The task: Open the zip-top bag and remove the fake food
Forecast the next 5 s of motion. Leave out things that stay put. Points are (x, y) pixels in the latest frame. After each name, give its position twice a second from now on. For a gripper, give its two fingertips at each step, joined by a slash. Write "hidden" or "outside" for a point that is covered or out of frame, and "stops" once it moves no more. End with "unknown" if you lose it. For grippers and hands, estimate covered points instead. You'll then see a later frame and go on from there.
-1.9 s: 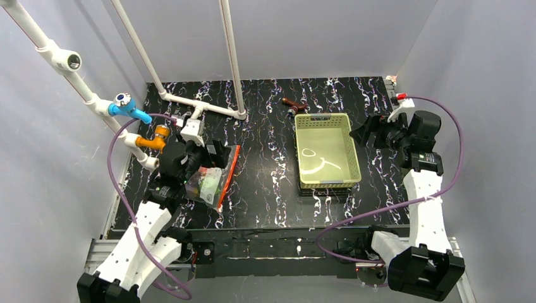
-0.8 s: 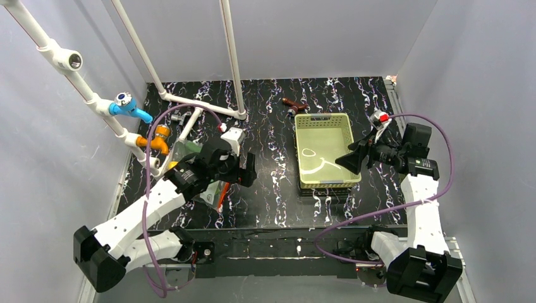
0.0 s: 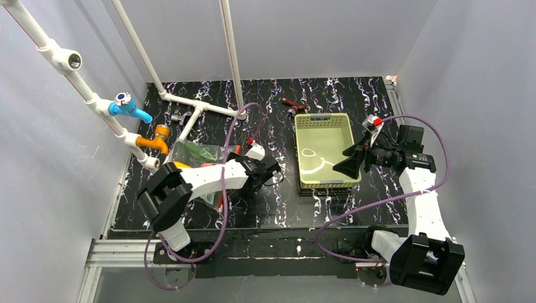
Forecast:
clear zip-top bag of fake food: (202, 173) (202, 173) (206, 173) (217, 174) (230, 177) (240, 180) (243, 181) (246, 183) (248, 185) stops
robot's left gripper: (224, 174)/(240, 181) (228, 174)/(233, 177) (232, 174)/(232, 174) (249, 170)/(249, 170) (261, 177)/(261, 177) (266, 179)/(266, 179) (268, 182)/(268, 182) (269, 184)/(269, 184) stops
robot's right gripper: (333, 166)/(343, 153) (332, 168)/(341, 155) (332, 170)/(340, 157) (329, 174)/(335, 159) (327, 181)/(331, 164) (326, 183)/(330, 165) (326, 187)/(327, 166) (322, 185)/(316, 158) (309, 179)/(298, 153) (291, 184)/(283, 167) (284, 175)/(284, 175)

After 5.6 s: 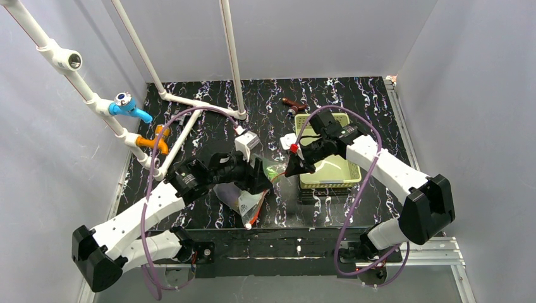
clear zip-top bag of fake food: (250, 187) (251, 184) (253, 179) (255, 178) (255, 176) (256, 175) (258, 172) (259, 171) (258, 172) stops
robot's left gripper: (262, 176)/(272, 185) (239, 165)/(256, 182) (227, 172)/(243, 195) (242, 179)/(252, 205) (245, 180)/(254, 207) (255, 185)/(260, 196) (254, 187)/(254, 187) (256, 183)/(256, 183) (258, 181)/(258, 181) stops
robot's right gripper: (285, 175)/(285, 175) (285, 170)/(285, 170) (286, 160)/(286, 160) (283, 157)/(283, 157) (281, 155)/(281, 155) (279, 153)/(279, 153) (284, 162)/(283, 148) (297, 163)/(289, 136) (288, 190)/(271, 166) (285, 197)/(268, 172) (284, 196)/(268, 171)

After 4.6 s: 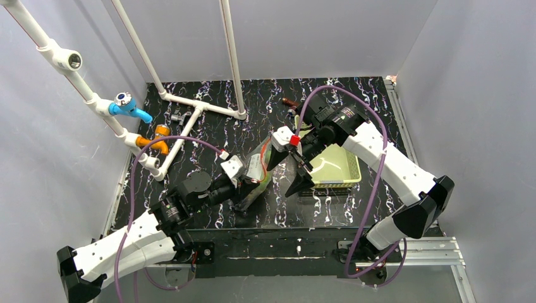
clear zip-top bag of fake food: (257, 173) (257, 175) (257, 177) (256, 179) (256, 180) (257, 181) (257, 182) (257, 183) (256, 185) stops
robot's left gripper: (260, 182)/(260, 182) (261, 184)/(261, 184) (263, 186)/(263, 186) (265, 186)/(265, 186) (266, 185)/(266, 185) (264, 181)/(264, 181) (262, 180)/(262, 180) (260, 183)/(260, 183) (256, 185)/(256, 185) (255, 181)/(260, 194) (256, 184)/(258, 189)
robot's right gripper: (284, 196)/(267, 172) (283, 195)/(267, 171) (280, 194)/(264, 170) (279, 195)/(264, 171) (271, 192)/(259, 171) (258, 186)/(254, 177) (255, 181)/(253, 178) (254, 182)/(253, 179) stops

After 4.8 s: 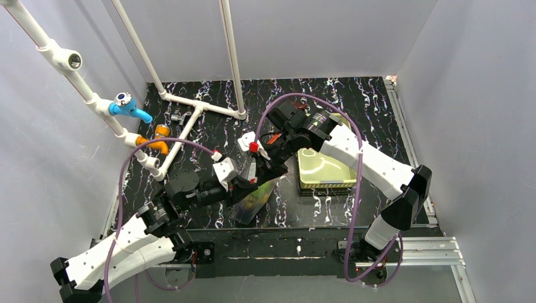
robot's left gripper: (258, 186)/(258, 187) (248, 184)/(248, 184) (245, 180)/(245, 180) (243, 182)/(243, 182) (241, 183)/(241, 183) (239, 183)/(239, 183) (239, 184)/(239, 184) (238, 184)/(238, 184) (235, 184)/(235, 184) (231, 185)/(231, 185) (228, 185)/(228, 185)
robot's right gripper: (256, 185)/(255, 182) (256, 181)/(255, 178) (260, 174)/(259, 172) (266, 175)/(265, 173) (271, 173)/(270, 171) (275, 171)/(274, 169) (277, 168)/(277, 166) (279, 168)/(278, 165) (280, 166)/(280, 163) (284, 161)/(284, 159) (288, 159)/(288, 157)

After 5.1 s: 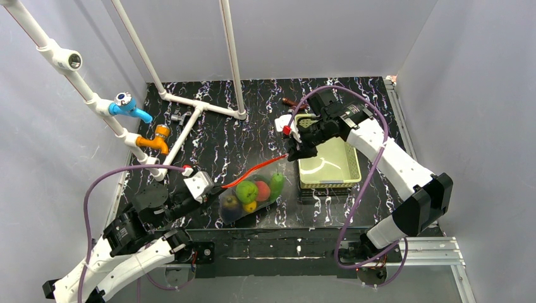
clear zip-top bag of fake food: (252, 191) (251, 191) (252, 191) (255, 193) (256, 193) (257, 193) (258, 193) (258, 193) (260, 192) (265, 186) (266, 185)
robot's left gripper: (228, 185)/(228, 185) (227, 185)/(227, 185) (231, 183)/(231, 183) (243, 182)/(243, 182) (244, 183)/(244, 183) (245, 183)/(245, 183) (246, 183)/(246, 183) (246, 183)/(246, 183) (246, 184)/(247, 186) (235, 167)/(251, 187) (244, 157)/(263, 169)
robot's right gripper: (288, 159)/(288, 157) (291, 158)/(291, 156) (294, 166)/(292, 158) (292, 182)/(284, 161) (292, 181)/(283, 161) (287, 173)/(282, 157) (278, 170)/(277, 159) (276, 173)/(275, 162) (272, 162)/(272, 162) (267, 156)/(267, 156) (267, 157)/(267, 157)

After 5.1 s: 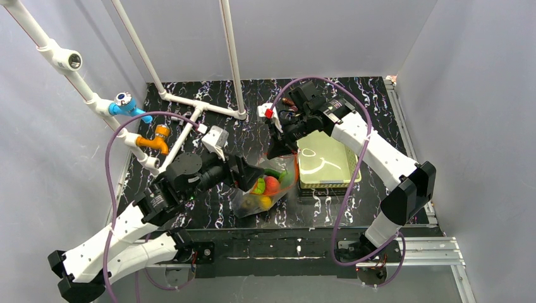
clear zip-top bag of fake food: (266, 185) (266, 186) (265, 186) (265, 184) (264, 183) (263, 181) (261, 176) (255, 158) (249, 139) (244, 125) (243, 118)
robot's left gripper: (243, 157)/(263, 169) (250, 157)/(267, 166) (261, 160)/(263, 161) (261, 160)/(261, 160) (259, 158)/(259, 158) (257, 156)/(257, 156) (252, 149)/(252, 149) (245, 126)/(245, 126) (240, 105)/(240, 105) (235, 91)/(235, 91) (237, 103)/(237, 103)
robot's right gripper: (267, 157)/(267, 157) (266, 158)/(266, 158) (266, 159)/(266, 159) (265, 159)/(265, 159) (270, 164)/(269, 161) (296, 157)/(295, 154) (314, 168)/(313, 145) (318, 163)/(319, 141) (318, 162)/(320, 140) (318, 163)/(320, 141) (318, 162)/(320, 145)

